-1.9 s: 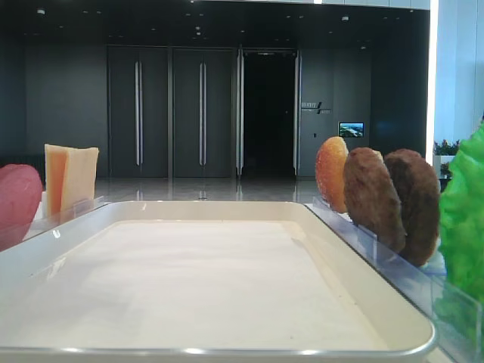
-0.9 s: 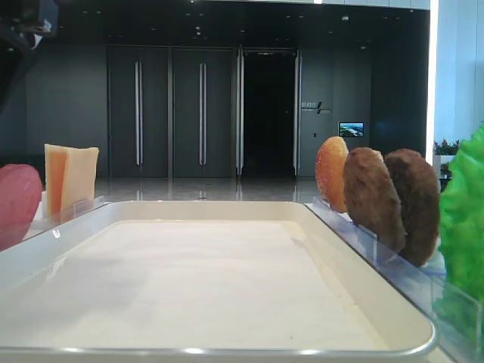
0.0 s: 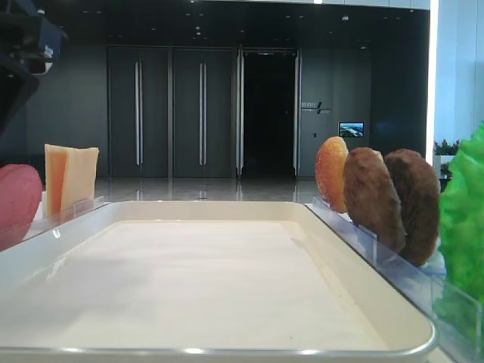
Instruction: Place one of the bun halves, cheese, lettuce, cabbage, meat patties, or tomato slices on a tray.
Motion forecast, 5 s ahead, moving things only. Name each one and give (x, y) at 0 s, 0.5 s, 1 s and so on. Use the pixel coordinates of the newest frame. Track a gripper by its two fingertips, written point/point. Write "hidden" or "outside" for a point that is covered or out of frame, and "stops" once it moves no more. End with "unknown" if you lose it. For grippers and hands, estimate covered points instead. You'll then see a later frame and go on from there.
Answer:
toasted bun half with pale cut face: hidden hidden hidden hidden hidden hidden hidden hidden (197, 189) (199, 218) (199, 239)
black two-finger gripper: outside outside outside outside outside outside outside outside (154, 151)/(195, 141) (157, 180)/(196, 168) (155, 200)/(194, 188)

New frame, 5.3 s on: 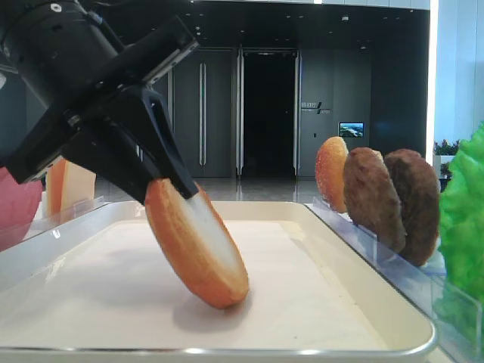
toasted bun half with pale cut face: (197, 244) (182, 252) (164, 279) (157, 294) stops
black two-finger gripper: (151, 204)/(191, 194) (126, 234)/(197, 191) (87, 252)/(186, 189) (44, 188)/(136, 142) (0, 93)/(73, 70) (0, 72)/(47, 59) outside outside outside outside outside

